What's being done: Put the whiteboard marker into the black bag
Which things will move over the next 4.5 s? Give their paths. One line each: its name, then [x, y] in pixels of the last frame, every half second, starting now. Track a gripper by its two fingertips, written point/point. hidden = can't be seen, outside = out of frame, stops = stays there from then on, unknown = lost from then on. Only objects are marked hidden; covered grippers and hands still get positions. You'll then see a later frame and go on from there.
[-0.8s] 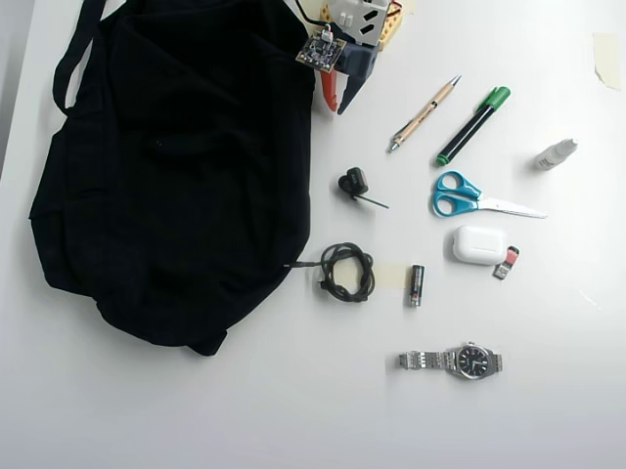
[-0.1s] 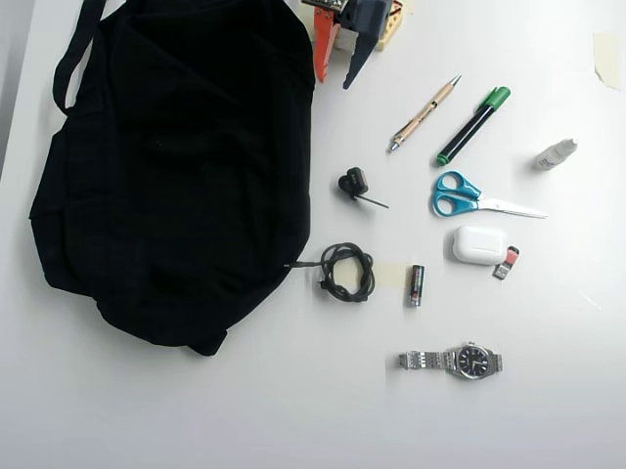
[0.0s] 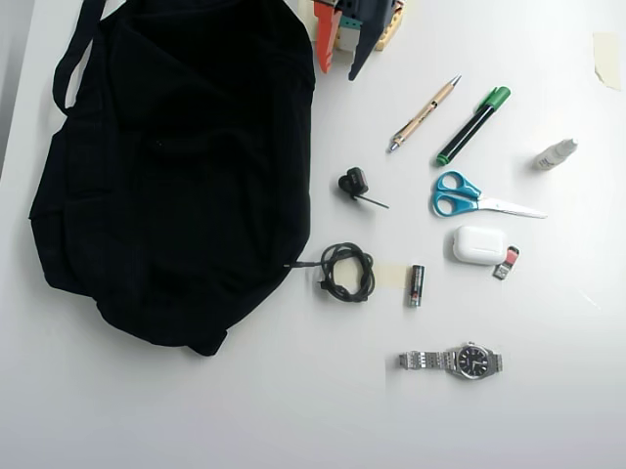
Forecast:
green-capped whiteboard marker: [473, 125] [473, 125] [473, 125] [473, 125] [475, 127] [479, 130] [483, 134] [375, 139] [222, 106] [208, 116]
gripper: [337, 83]/[351, 85] [435, 100]/[469, 112] [451, 143]/[488, 154] [493, 125]/[533, 128] [487, 133]/[522, 135] [478, 138]/[506, 139] [484, 136]/[490, 136] [386, 150]/[394, 151] [186, 89]/[191, 94] [316, 89]/[339, 97]

